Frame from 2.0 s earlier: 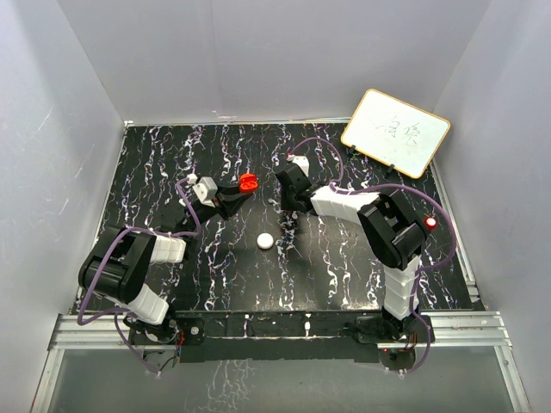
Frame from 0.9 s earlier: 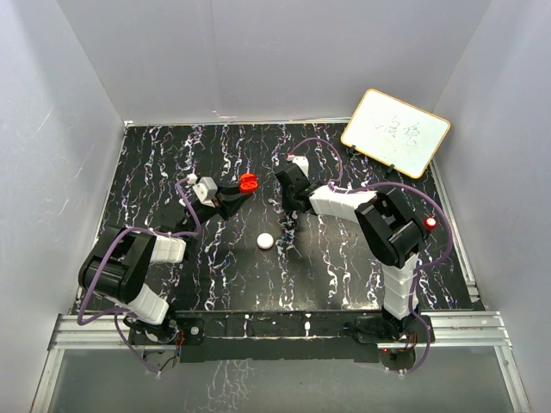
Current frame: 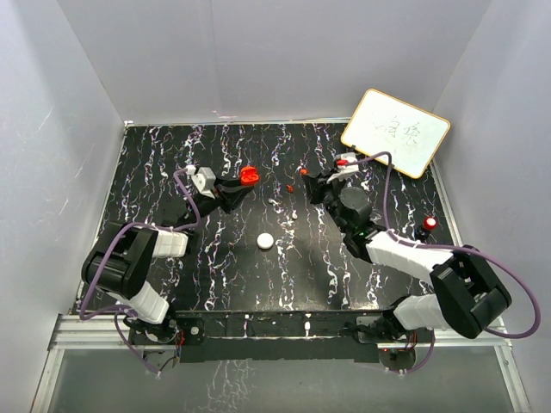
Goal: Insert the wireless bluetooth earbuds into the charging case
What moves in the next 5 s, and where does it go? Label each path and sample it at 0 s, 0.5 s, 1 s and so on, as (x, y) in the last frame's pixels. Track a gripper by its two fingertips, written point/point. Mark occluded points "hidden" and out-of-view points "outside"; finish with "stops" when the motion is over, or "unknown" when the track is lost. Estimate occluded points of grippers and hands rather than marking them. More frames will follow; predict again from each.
red charging case: (249, 176) (259, 176) (265, 178) (265, 178) (268, 179) (270, 180) (272, 180) (272, 180) (272, 180) (268, 178) (259, 176)
red earbud: (303, 171) (287, 174) (276, 182) (275, 182) (273, 179) (272, 178) (271, 178) (271, 178) (272, 179) (268, 180) (259, 178)
robot's left gripper: (251, 182)/(254, 185) (261, 182)/(263, 186) (266, 184)/(269, 188) (267, 184)/(269, 188) (271, 185)/(273, 189) (274, 188)/(276, 191) (275, 186)/(277, 190) (275, 186)/(277, 190) (275, 186)/(277, 190) (272, 184)/(274, 188) (260, 182)/(263, 186)
robot's right gripper: (304, 174)/(304, 174) (288, 176)/(288, 176) (276, 185)/(277, 184) (275, 184)/(276, 183) (273, 179)/(273, 179) (272, 179)/(273, 179) (272, 179)/(272, 179) (272, 180)/(273, 179) (272, 181)/(276, 178) (296, 165)/(302, 162) (291, 155)/(307, 154)

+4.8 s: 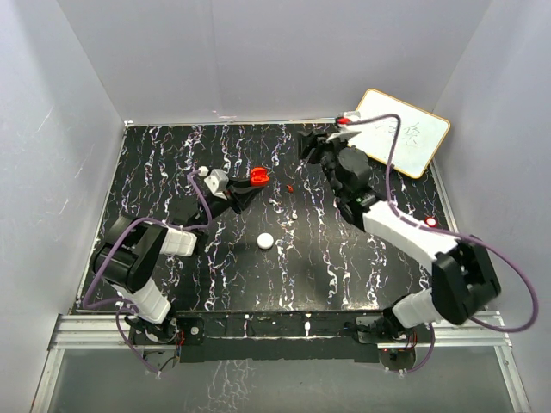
red charging case: (259, 176) (258, 176) (256, 176) (255, 176) (255, 176) (254, 176) (253, 176) (250, 175) stops
red earbud: (260, 178) (258, 178) (257, 178) (256, 178) (255, 178) (255, 178) (254, 178) (251, 177) stops
robot's left gripper: (261, 182)/(264, 186) (258, 182)/(261, 186) (257, 182)/(260, 185) (256, 182)/(259, 185) (256, 182)/(258, 186) (255, 182)/(258, 185) (255, 182)/(258, 186) (251, 179)/(254, 182) stops
robot's right gripper: (298, 133)/(313, 131) (288, 187)/(303, 185) (284, 191)/(299, 189) (279, 189)/(293, 187) (276, 189)/(289, 188) (272, 190)/(284, 189) (263, 185)/(275, 183) (272, 183)/(283, 181) (278, 181)/(288, 178) (285, 186)/(293, 182) (283, 186)/(290, 182)

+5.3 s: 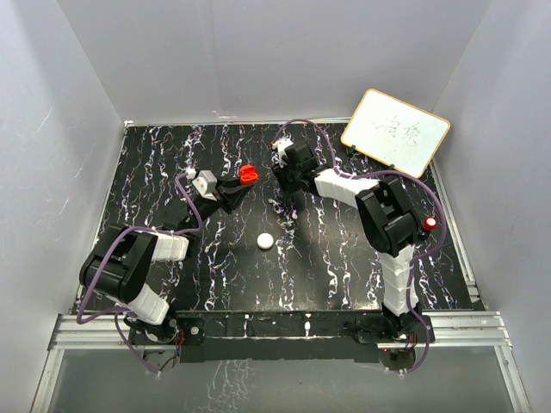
red charging case: (248, 175) (248, 175) (248, 175) (248, 175) (248, 175) (247, 175) (247, 175) (248, 174) (255, 175) (265, 181) (270, 183)
red earbud: (249, 176) (249, 176) (249, 176) (249, 176) (249, 176) (248, 176) (248, 176) (249, 176) (255, 177) (265, 183) (270, 185)
red earbud: hidden hidden hidden hidden hidden hidden hidden (289, 164) (275, 184) (277, 179) (277, 176)
robot's left gripper: (250, 180)/(252, 183) (250, 180)/(252, 183) (250, 180)/(252, 183) (250, 180)/(252, 183) (249, 180)/(252, 183) (249, 180)/(252, 183) (249, 180)/(252, 183) (250, 180)/(253, 183) (257, 182)/(259, 185) (268, 189)/(270, 193) (272, 189)/(274, 193)
robot's right gripper: (281, 186)/(287, 182) (282, 189)/(288, 185) (283, 189)/(287, 187) (283, 190)/(287, 188) (283, 188)/(285, 187) (283, 186)/(283, 186) (293, 180)/(293, 180) (294, 165)/(294, 165) (273, 190)/(273, 190) (280, 179)/(280, 179) (279, 178)/(279, 178)

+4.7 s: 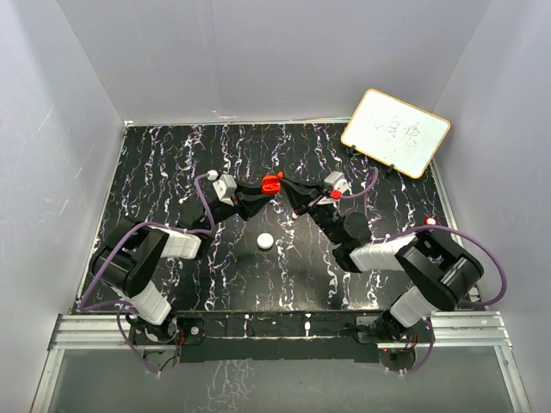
red earbud: (280, 176) (275, 176) (273, 178) (273, 178) (273, 178) (274, 178) (272, 182) (273, 187) (274, 188) hidden hidden
robot's right gripper: (281, 178)/(281, 178) (276, 178)/(276, 178) (273, 180)/(273, 180) (273, 180)/(273, 180) (274, 179)/(274, 179) (274, 179)/(276, 178) (290, 159)/(303, 153) (269, 146)/(294, 137) (268, 159)/(291, 151) (265, 172)/(286, 164) (266, 172)/(287, 165)

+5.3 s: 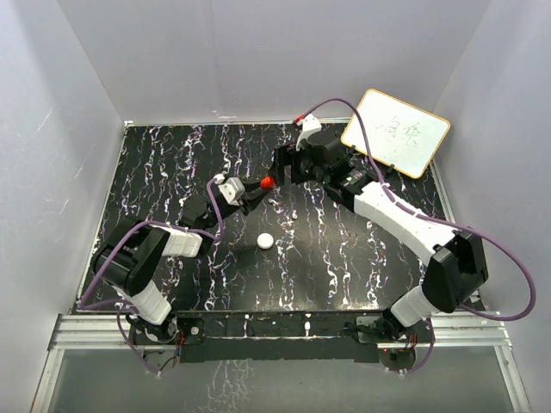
red charging case: (267, 182) (259, 175) (251, 177) (246, 181) stops
robot's left gripper: (269, 183)/(272, 187) (259, 177)/(262, 180) (250, 186)/(253, 187) (244, 189)/(248, 190) (223, 187)/(246, 187) (214, 175)/(238, 171) (220, 187)/(242, 183) (221, 188)/(243, 184) stops
robot's right gripper: (269, 172)/(291, 165) (296, 155)/(321, 153) (297, 158)/(322, 156) (295, 158)/(320, 155) (295, 163)/(319, 160) (282, 213)/(301, 206) (263, 246)/(280, 235) (256, 249)/(273, 237) (256, 249)/(273, 237) (256, 245)/(268, 237) (266, 244)/(275, 237)

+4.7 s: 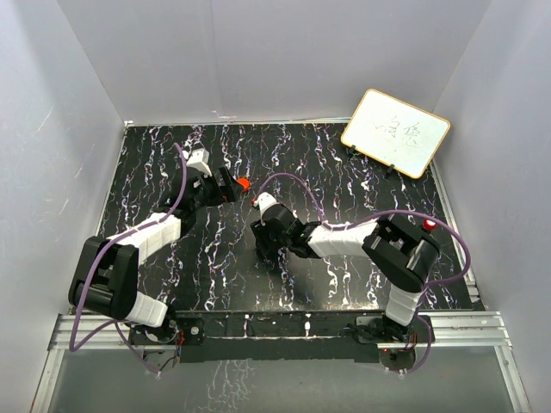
white round charging case: hidden hidden (282, 212) (280, 211) (278, 211) (278, 210) (278, 208) (277, 203) (277, 198) (276, 192) (275, 187)
robot's left gripper: (222, 190)/(243, 187) (231, 188)/(250, 187) (252, 192)/(263, 192) (265, 200)/(272, 201) (274, 206)/(279, 207) (280, 211)/(282, 212) (281, 211)/(283, 212) (281, 209)/(282, 210) (279, 202)/(281, 202) (278, 185)/(279, 185) (275, 184)/(276, 184)
robot's right gripper: (258, 244)/(267, 238) (271, 232)/(280, 224) (277, 214)/(285, 205) (274, 217)/(281, 206) (273, 217)/(280, 206) (272, 216)/(279, 205) (272, 216)/(279, 205) (272, 216)/(278, 205) (291, 189)/(308, 176) (288, 193)/(298, 188) (285, 191)/(289, 190)

